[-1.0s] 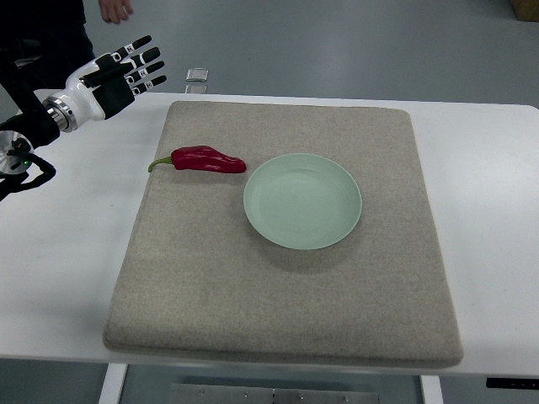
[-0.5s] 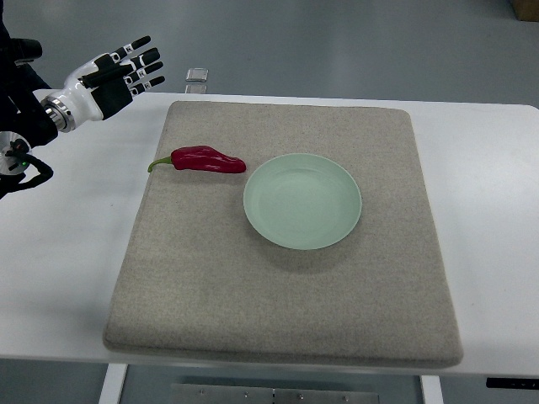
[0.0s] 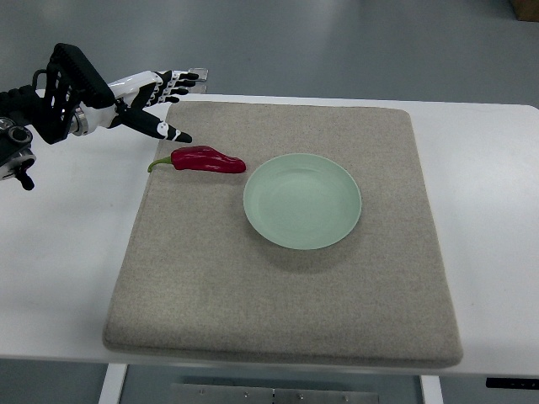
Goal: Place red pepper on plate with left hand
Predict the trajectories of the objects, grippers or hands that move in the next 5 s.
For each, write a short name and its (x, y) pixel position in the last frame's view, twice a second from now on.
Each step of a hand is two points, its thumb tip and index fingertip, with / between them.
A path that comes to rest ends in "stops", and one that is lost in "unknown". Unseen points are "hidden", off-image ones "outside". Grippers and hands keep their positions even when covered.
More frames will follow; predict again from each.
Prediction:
red pepper: (204, 160) (204, 160) (204, 160) (204, 160) (204, 160) (215, 151) (229, 140) (261, 156) (303, 188) (307, 186) (307, 186)
left robot hand: (191, 140)/(199, 77) (193, 173)/(214, 117) (194, 174)/(217, 132) (196, 168)/(214, 142) (196, 169)/(215, 143) (209, 161)/(227, 136) (225, 151)/(241, 128) (257, 166)/(274, 145) (297, 198)/(318, 177) (295, 200)/(334, 138) (275, 109)/(276, 47)

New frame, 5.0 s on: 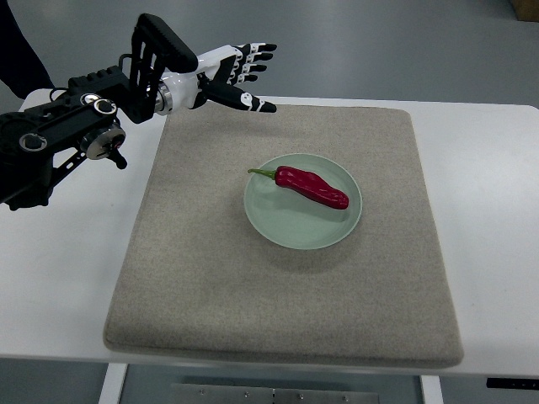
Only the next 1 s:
left robot hand: (275, 109)/(276, 47) (230, 93)/(239, 44) (185, 76)/(201, 42)

